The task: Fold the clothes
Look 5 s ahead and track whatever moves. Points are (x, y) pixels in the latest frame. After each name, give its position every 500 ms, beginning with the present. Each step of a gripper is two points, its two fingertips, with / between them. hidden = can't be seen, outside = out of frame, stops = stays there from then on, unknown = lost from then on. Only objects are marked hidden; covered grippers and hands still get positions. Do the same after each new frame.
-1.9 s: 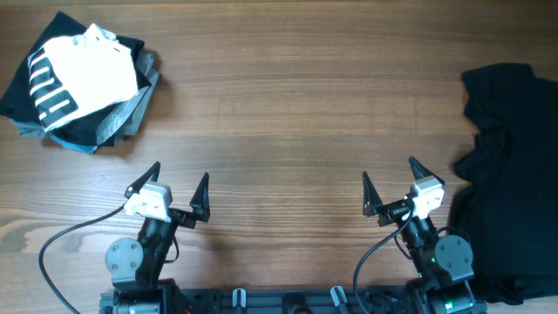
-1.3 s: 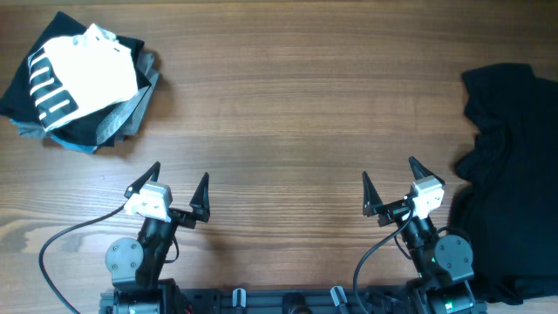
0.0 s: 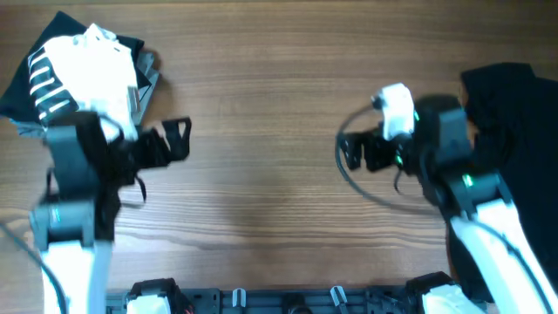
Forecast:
black polo shirt: (521, 183) (521, 183) (482, 168) (443, 153) (370, 150) (331, 153) (348, 153) (377, 153) (405, 153) (405, 153) (356, 140)
robot's left gripper: (140, 127)/(185, 121) (153, 130)/(195, 120) (155, 133)/(196, 124) (155, 132)/(196, 122) (128, 112)/(176, 105) (129, 103)/(177, 97) (129, 101)/(177, 95) (133, 101)/(180, 95) (246, 92)/(266, 97) (287, 107)/(307, 118) (225, 100)/(226, 100)
robot's right gripper: (338, 138)/(378, 126) (453, 112)/(482, 136) (458, 143)/(473, 162) (426, 121)/(427, 122) (226, 183)/(247, 172) (446, 125)/(470, 155) (463, 173)/(475, 196) (537, 155)/(537, 157) (556, 89)/outside (493, 74)/(511, 97) (491, 89)/(512, 114)

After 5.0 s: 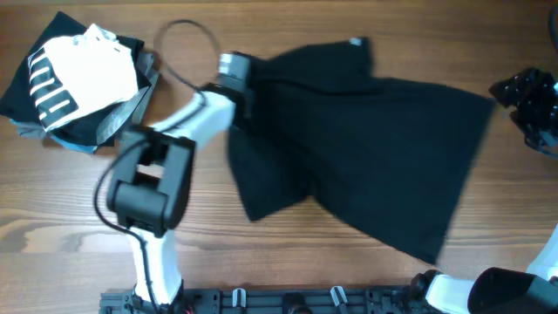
black polo shirt: (356, 140) (303, 125) (307, 120) (311, 116) (314, 115) (313, 118) (312, 121) (311, 122) (315, 122) (320, 122) (321, 122)
robot's left gripper: (225, 100)/(226, 100) (157, 91)/(194, 86) (156, 98)/(201, 92) (163, 136)/(209, 130) (212, 191)/(244, 189) (241, 208)/(241, 208) (218, 202)/(218, 202) (211, 193)/(211, 193) (192, 195)/(192, 195) (219, 152)/(219, 152) (218, 116)/(221, 116)
robot's right gripper: (491, 89)/(512, 114) (427, 145)/(443, 161) (401, 171)/(413, 182) (464, 115)/(473, 127) (443, 136)/(459, 161) (434, 151)/(453, 178) (433, 188)/(450, 214) (447, 201)/(448, 202) (460, 195)/(461, 195) (459, 174)/(460, 175) (452, 158)/(454, 160)

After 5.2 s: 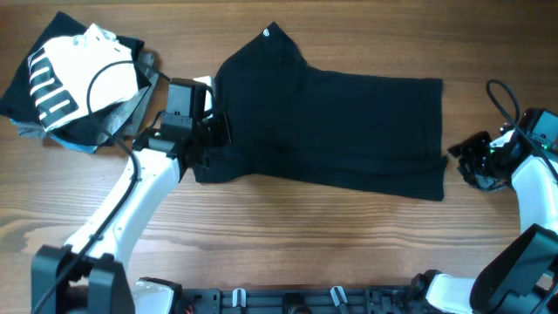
robot's left gripper: (213, 125)/(229, 124) (211, 148)/(234, 145) (214, 144)/(230, 143) (236, 117)/(236, 117) (231, 135)/(250, 132) (257, 157)/(277, 157) (270, 130)/(270, 130) (252, 131)/(277, 132) (268, 128)/(268, 128) (261, 122)/(274, 122) (270, 134)/(275, 134)
robot's right gripper: (448, 147)/(460, 168) (425, 156)/(445, 181) (414, 152)/(436, 175) (414, 152)/(436, 175) (414, 152)/(436, 175) (414, 151)/(437, 175) (414, 151)/(437, 175) (414, 151)/(437, 175) (415, 150)/(437, 174) (416, 147)/(438, 171) (416, 145)/(439, 168)

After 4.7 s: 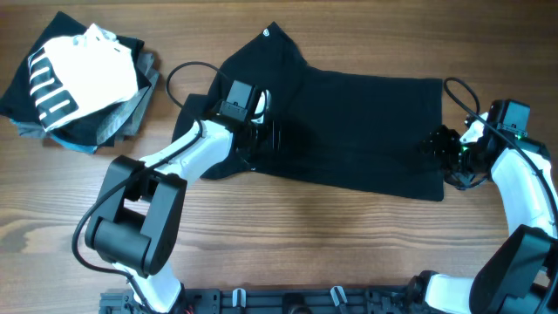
black polo shirt: (314, 122) (314, 122) (314, 122) (314, 122) (316, 122) (314, 122) (301, 123) (299, 123) (296, 123) (293, 123) (291, 123)
robot's left gripper: (259, 137)/(282, 138) (281, 118)/(281, 118) (259, 126)/(259, 126) (256, 128)/(257, 128) (219, 118)/(236, 115) (199, 157)/(213, 154) (184, 154)/(184, 154) (184, 155)/(184, 154) (176, 158)/(191, 151) (248, 150)/(248, 150) (254, 121)/(272, 128)
robot's right gripper: (416, 146)/(439, 169) (416, 145)/(439, 168) (416, 144)/(439, 168) (417, 143)/(440, 167) (417, 143)/(440, 167) (419, 152)/(445, 177) (402, 166)/(424, 183) (397, 164)/(402, 168) (392, 141)/(408, 152) (389, 155)/(394, 158) (386, 153)/(397, 160)

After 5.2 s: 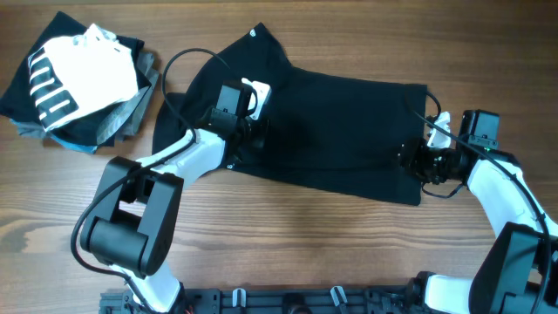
robot's left gripper: (260, 120)/(265, 122) (250, 106)/(250, 106) (234, 101)/(259, 104) (256, 111)/(256, 111) (227, 96)/(249, 95) (197, 101)/(218, 101) (217, 110)/(221, 110) (210, 91)/(210, 91) (189, 104)/(218, 105) (184, 142)/(202, 142) (186, 150)/(187, 150)
robot's right gripper: (386, 153)/(397, 160) (385, 152)/(399, 162) (383, 156)/(400, 168) (390, 191)/(393, 194) (388, 192)/(392, 197) (386, 189)/(392, 197) (386, 188)/(392, 197) (385, 187)/(392, 196) (382, 181)/(393, 197) stops

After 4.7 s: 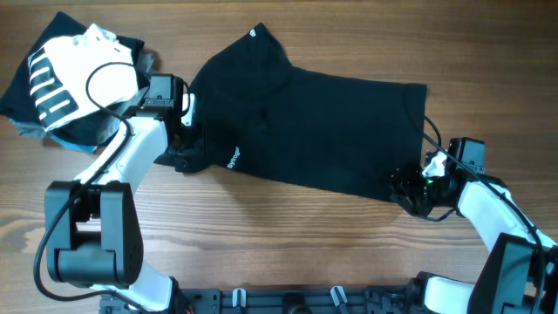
black polo shirt: (295, 123) (293, 123) (291, 123) (291, 123) (291, 123) (289, 124) (282, 129) (277, 135) stops
robot's left gripper: (179, 146)/(201, 146) (173, 148)/(173, 148) (160, 142)/(177, 140) (179, 142)/(179, 142) (167, 123)/(183, 121) (168, 150)/(184, 148) (153, 175)/(158, 173) (158, 95)/(182, 90) (166, 144)/(187, 136) (134, 184)/(159, 167) (147, 184)/(162, 174)
robot's right gripper: (381, 181)/(393, 197) (381, 181)/(393, 197) (381, 181)/(393, 197) (381, 180)/(393, 197) (381, 180)/(393, 197) (381, 180)/(393, 197) (391, 189)/(405, 206) (412, 122)/(433, 138) (402, 166)/(427, 188) (396, 187)/(400, 193) (401, 196)/(401, 196)

